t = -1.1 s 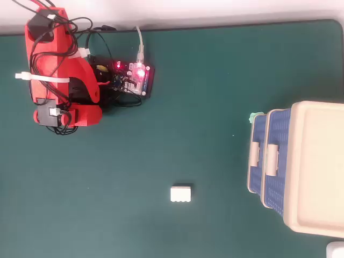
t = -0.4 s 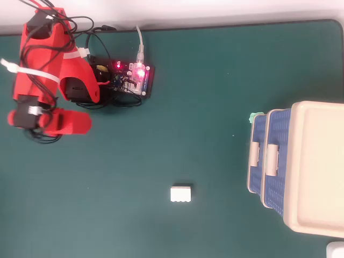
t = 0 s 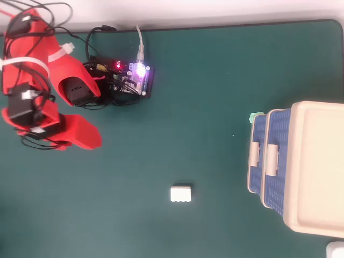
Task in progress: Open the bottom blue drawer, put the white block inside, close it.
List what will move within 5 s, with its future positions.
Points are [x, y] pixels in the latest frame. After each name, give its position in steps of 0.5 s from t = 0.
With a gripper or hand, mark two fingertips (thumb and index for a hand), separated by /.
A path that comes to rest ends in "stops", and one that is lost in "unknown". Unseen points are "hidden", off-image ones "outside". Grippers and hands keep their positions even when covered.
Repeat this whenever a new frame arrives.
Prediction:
blue drawer with beige handle: [285, 158] [285, 158] [285, 158] [285, 158] [274, 157] [257, 155] stops
human hand: outside outside [10, 250]/[20, 257] [24, 247]/[34, 256] [28, 248]/[39, 255] outside outside outside outside outside outside
gripper: [81, 161]/[100, 159] [186, 150]/[197, 146] [258, 155]/[262, 151] [264, 150]/[268, 147] [264, 148]/[266, 147] [213, 142]/[213, 142] [188, 157]/[197, 158] [176, 183]/[182, 202] [177, 202]/[180, 220] [185, 197]/[188, 214] [188, 195]/[191, 205]

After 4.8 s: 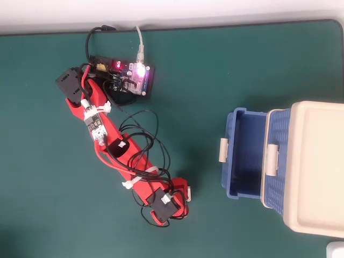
blue drawer with beige handle: [256, 155] [256, 155] [256, 155] [256, 155] [256, 155] [256, 155] [261, 155] [270, 156] [283, 158] [285, 158] [285, 158]
white block: [181, 193] [177, 191] [192, 179] [224, 162] [238, 160] [252, 158] hidden hidden hidden hidden hidden
gripper: [188, 193]/[192, 209] [187, 194]/[189, 203] [201, 180]/[209, 188] [246, 167]/[257, 165] [261, 158]/[272, 155] [250, 154]/[270, 155] [206, 148]/[226, 143] [226, 154]/[245, 150] [254, 162]/[272, 158] [186, 175]/[207, 175] [75, 164]/[94, 165]

